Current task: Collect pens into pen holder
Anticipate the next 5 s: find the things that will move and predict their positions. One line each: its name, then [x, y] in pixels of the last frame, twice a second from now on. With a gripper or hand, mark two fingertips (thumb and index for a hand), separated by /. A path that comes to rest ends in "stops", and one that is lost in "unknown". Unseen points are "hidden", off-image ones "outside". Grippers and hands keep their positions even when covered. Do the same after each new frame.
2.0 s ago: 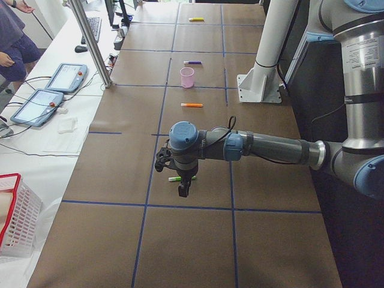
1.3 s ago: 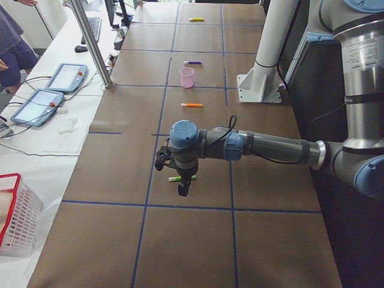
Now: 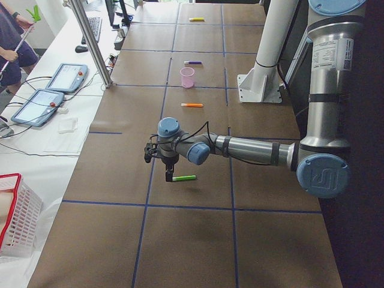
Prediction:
green pen: [182, 178] [182, 178] [182, 178] [180, 171] [176, 159] [172, 147] [164, 104] [164, 83] [170, 76] [176, 68] hidden
green and silver reacher stick: [17, 48] [19, 55] [20, 62] [19, 61] [17, 55] [14, 49] [25, 43] [30, 35] [33, 26] [35, 18] [31, 23]
hand on the left: [16, 54]/[16, 59] [15, 58]/[15, 63] [14, 62]/[14, 66] [14, 60]/[13, 65] [14, 56]/[14, 61] [14, 51]/[14, 56] [14, 59]/[12, 63] [14, 63]/[12, 66] [14, 63]/[12, 66] [14, 63]/[13, 67] [15, 59]/[14, 63]
hand on the right: [31, 23]/[32, 28] [29, 28]/[30, 32] [27, 32]/[27, 37] [26, 33]/[26, 38] [26, 31]/[27, 36] [26, 29]/[28, 35] [24, 30]/[26, 34] outside outside outside outside
robot's left gripper: [170, 180]/[172, 164] [174, 186]/[174, 170] [176, 187]/[177, 174] [177, 185]/[177, 176] [176, 177]/[176, 174] [166, 148]/[167, 145] [153, 100]/[155, 97] [165, 70]/[166, 67] [175, 58]/[176, 56] [174, 62]/[175, 61] [178, 67]/[179, 65]

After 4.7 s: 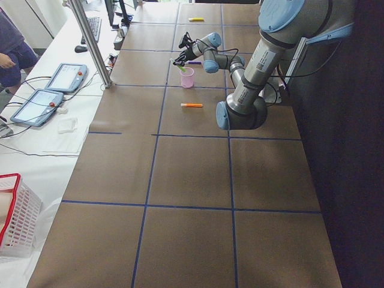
yellow pen: [196, 19] [196, 19] [196, 19] [196, 19] [196, 19] [196, 19] [196, 19] [196, 19] [191, 17] [186, 16] [178, 19]
green and silver reacher stick: [36, 14] [28, 28] [19, 42] [20, 58] [21, 74] [23, 73] [25, 63] [28, 53] [19, 28] [12, 9] hidden
hand on the left: [14, 63]/[13, 67] [16, 56]/[15, 61] [17, 50]/[17, 55] [13, 57]/[12, 63] [9, 65]/[8, 70] [10, 67]/[8, 72] [13, 66]/[11, 71] [15, 64]/[14, 70] [16, 64]/[14, 69] stops
hand on the right: outside outside [29, 21]/[29, 26] [27, 27]/[28, 32] [25, 34]/[26, 39] [25, 34]/[26, 38] [25, 31]/[27, 35] [25, 28]/[27, 31] [18, 18]/[21, 22] [13, 10]/[17, 15] outside
robot's left gripper: [174, 64]/[175, 63] [181, 68]/[181, 66] [181, 66]/[184, 58] [177, 69]/[180, 58] [175, 80]/[179, 70] [175, 83]/[180, 73] [175, 83]/[180, 73] [175, 83]/[180, 73] [175, 83]/[180, 72] [175, 83]/[180, 72] [173, 92]/[179, 82]
robot's right gripper: outside outside outside [195, 1]/outside [194, 9]/[194, 5] [194, 18]/[193, 14] [192, 21]/[191, 17] [192, 21]/[191, 19] [189, 20]/[189, 19] [180, 14]/[179, 13] [170, 9]/[170, 8]

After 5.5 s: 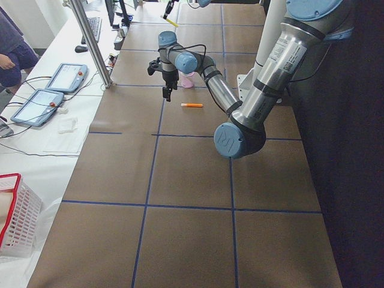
green and silver reacher stick: hidden hidden hidden hidden hidden hidden hidden [27, 33] [26, 39] [25, 49] [22, 53]
robot's left gripper: [169, 101]/[175, 91] [169, 103]/[175, 92] [169, 103]/[175, 92] [169, 104]/[175, 93] [169, 104]/[175, 93] [171, 102]/[176, 91] [180, 101]/[182, 90] [182, 104]/[183, 94] [184, 108]/[184, 100] [186, 109]/[187, 102] [187, 109]/[187, 104]
robot's right gripper: [164, 19]/[164, 19] [166, 39]/[166, 38] [175, 52]/[175, 51] [181, 58]/[181, 57] [182, 61]/[182, 60] [184, 65]/[184, 60] [183, 60]/[183, 53] [178, 44]/[179, 38] [179, 36]/[179, 30] stops

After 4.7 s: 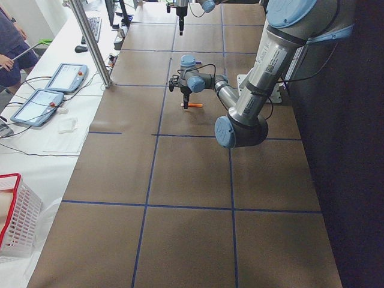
orange pen: [192, 105] [192, 105] [191, 104] [189, 100] [186, 88] [182, 77] [179, 65] [182, 69] [185, 73] stops
green and silver reacher stick: [24, 53] [20, 54] [20, 55] [27, 55] [25, 55] [23, 56] [21, 56] [18, 59] [14, 62] [10, 65] [14, 55]
hand on the left: [13, 61]/[11, 69] [14, 57]/[15, 62] [14, 57]/[14, 61] [8, 66]/[6, 70] [10, 64]/[7, 68] [11, 62]/[9, 67] [13, 59]/[11, 65] [14, 60]/[13, 66] [15, 61]/[14, 68] [14, 63]/[11, 69] [12, 64]/[10, 69]
hand on the right: [23, 35]/[26, 40] [24, 35]/[30, 39] [25, 35]/[32, 38] [26, 32]/[29, 37] [27, 33]/[31, 36] [27, 34]/[32, 36] [27, 34]/[34, 35] [27, 34]/[33, 36] [27, 34]/[32, 37] [25, 32]/[28, 36] [22, 28]/[24, 31]
robot's left gripper: [186, 109]/[187, 102] [187, 109]/[188, 104] [188, 108]/[188, 105] [185, 101]/[185, 100] [173, 84]/[173, 82] [171, 68]/[171, 66] [174, 66]/[174, 63] [178, 70]/[178, 68] [182, 71]/[182, 65] [187, 68]/[188, 57] [187, 79]/[189, 69]
robot's right gripper: [181, 36]/[180, 30] [181, 36]/[181, 30] [181, 36]/[181, 30] [181, 36]/[181, 30] [181, 35]/[180, 29] [181, 35]/[180, 29] [181, 36]/[180, 29] [181, 35]/[180, 29] [181, 35]/[180, 29] [181, 37]/[180, 31] [184, 47]/[184, 40]

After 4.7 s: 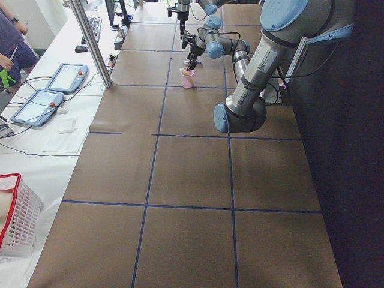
purple pen: [193, 62] [193, 62] [193, 62] [193, 62] hidden hidden hidden [177, 41] hidden hidden hidden
green and silver reacher stick: [9, 66] [17, 48] [25, 30] [33, 12] [27, 25] [20, 39] [13, 59] [9, 80] [9, 71] [10, 62] [19, 45]
hand on the left: [13, 64]/[10, 70] [12, 64]/[10, 69] [12, 65]/[10, 69] [12, 65]/[10, 69] [12, 62]/[10, 66] [12, 59]/[10, 64] [10, 60]/[8, 66] [5, 67]/[2, 73] [8, 64]/[6, 70] [11, 61]/[9, 67] [13, 61]/[10, 66]
hand on the right: [23, 31]/[25, 35] [21, 25]/[23, 29] [19, 19]/[20, 24] [16, 13]/[17, 18] [21, 18]/[23, 24] [25, 24]/[28, 29] [26, 30]/[29, 35] [22, 35]/[24, 39] [22, 33]/[24, 37] [22, 31]/[25, 35] [23, 26]/[25, 31]
robot's left gripper: [188, 71]/[188, 60] [187, 82]/[189, 72] stops
robot's right gripper: [182, 40]/[181, 33] [185, 52]/[186, 45] [186, 62]/[186, 55] [188, 64]/[188, 59] [190, 65]/[190, 61] [189, 63]/[189, 61] [180, 49]/[180, 48] [173, 41]/[173, 40] [174, 49]/[174, 48] [180, 57]/[180, 56] [182, 62]/[182, 61]

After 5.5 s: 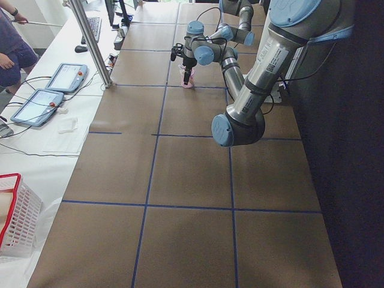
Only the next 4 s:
green and silver reacher stick: [35, 23] [31, 26] [13, 50] [8, 70] [7, 75] [15, 46] [20, 36] [22, 36] [24, 36]
hand on the left: [14, 64]/[11, 67] [18, 61]/[14, 67] [12, 55]/[10, 61] [7, 62]/[5, 67] [6, 61]/[5, 65] [17, 42]/[15, 46] [19, 42]/[18, 46] [17, 53]/[15, 57] [15, 64]/[13, 68]
hand on the right: [24, 20]/[26, 23] [25, 22]/[25, 26] [25, 27]/[28, 31] [23, 32]/[26, 37] [24, 33]/[27, 38] [31, 26]/[36, 31] [31, 25]/[37, 30] [28, 28]/[32, 32] [24, 30]/[28, 34]
robot's left gripper: [186, 85]/[189, 74] [185, 85]/[188, 74] [176, 92]/[180, 82] [157, 112]/[165, 101] [144, 144]/[154, 130] [157, 182]/[164, 163] [172, 198]/[177, 178] stops
robot's right gripper: [183, 65]/[184, 59] [183, 63]/[184, 56] [180, 47]/[181, 41] [176, 26]/[175, 20] [184, 6]/[180, 0] outside outside stops

